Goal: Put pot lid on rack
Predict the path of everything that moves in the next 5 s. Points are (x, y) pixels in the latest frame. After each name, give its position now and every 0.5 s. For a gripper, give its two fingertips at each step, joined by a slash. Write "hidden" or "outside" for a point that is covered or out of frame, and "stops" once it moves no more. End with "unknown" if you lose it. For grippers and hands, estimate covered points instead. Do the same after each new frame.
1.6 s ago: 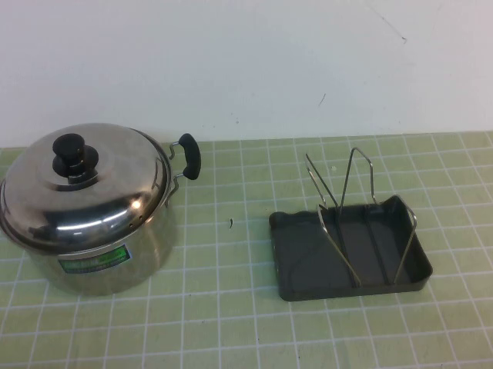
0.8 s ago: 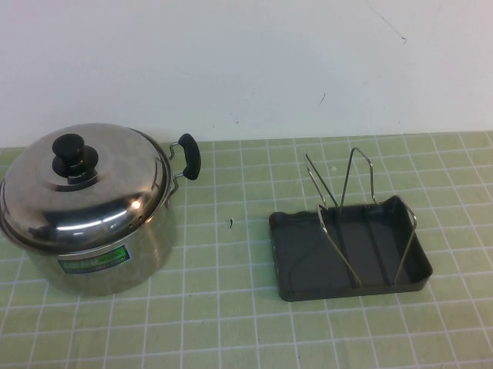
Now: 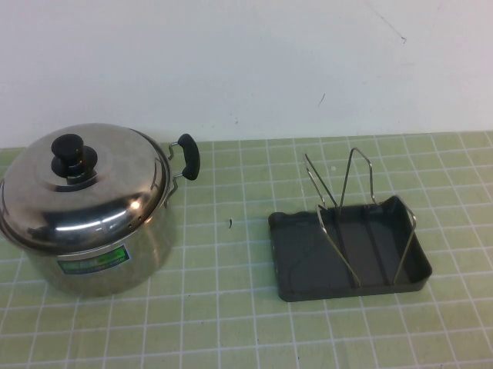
steel pot lid with black knob: (82, 188) (82, 188) (82, 188) (82, 188) (75, 148) (101, 135) (149, 180) (172, 187) (181, 189) (188, 176) (199, 154)
robot's left gripper: outside outside (31, 139)/(85, 140) (64, 135)/(104, 135) (47, 91)/(74, 91) (68, 61)/(94, 67) (122, 97)/(144, 106) (152, 104)/(170, 113) (158, 107)/(175, 116) (158, 107)/(175, 116) (153, 105)/(170, 113)
robot's right gripper: outside outside outside outside outside outside outside outside (409, 200)/(405, 215) (272, 174)/(283, 191) (205, 152)/(211, 156)

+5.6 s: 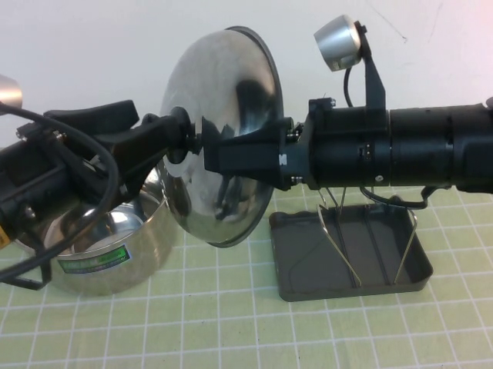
steel pot lid with black knob: (222, 137) (281, 111) (347, 140) (344, 168) (348, 194) (357, 197) stops
robot's left gripper: (143, 111)/(175, 124) (96, 130)/(121, 147) (114, 174)/(114, 175) (115, 184)/(116, 184) (116, 185)/(116, 185) (84, 189)/(84, 189) outside (15, 337)/(15, 337) (52, 364)/(52, 364) stops
robot's right gripper: (207, 154)/(211, 154) (285, 148)/(289, 144) (331, 179)/(336, 175) (331, 184)/(337, 180) (332, 173)/(345, 165) outside outside outside outside outside outside

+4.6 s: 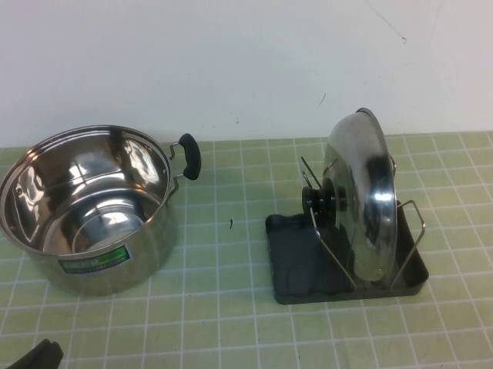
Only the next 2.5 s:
robot's left gripper: (52, 364)/(52, 364) (51, 364)/(52, 364) (51, 364)/(52, 364) (51, 364)/(52, 364) (30, 350)/(30, 350) outside

